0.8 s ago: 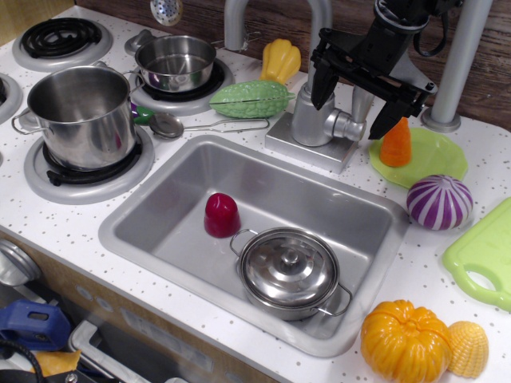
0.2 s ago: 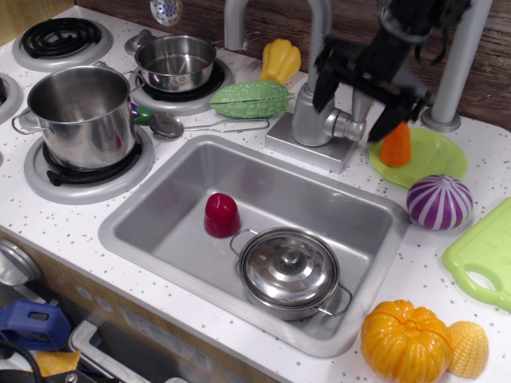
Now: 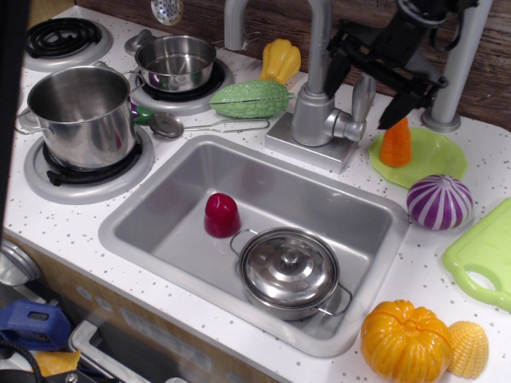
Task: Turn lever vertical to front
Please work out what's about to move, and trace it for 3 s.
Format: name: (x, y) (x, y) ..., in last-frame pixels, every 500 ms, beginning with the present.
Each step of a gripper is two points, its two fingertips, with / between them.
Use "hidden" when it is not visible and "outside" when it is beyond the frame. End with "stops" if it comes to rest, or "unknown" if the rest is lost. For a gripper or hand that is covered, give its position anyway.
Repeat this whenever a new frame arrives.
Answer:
black gripper: (330, 97)/(382, 128) (324, 103)/(372, 136) (324, 100)/(368, 134) (331, 84)/(375, 117) (335, 97)/(369, 121) (337, 115)/(360, 129) (338, 127)/(354, 134)

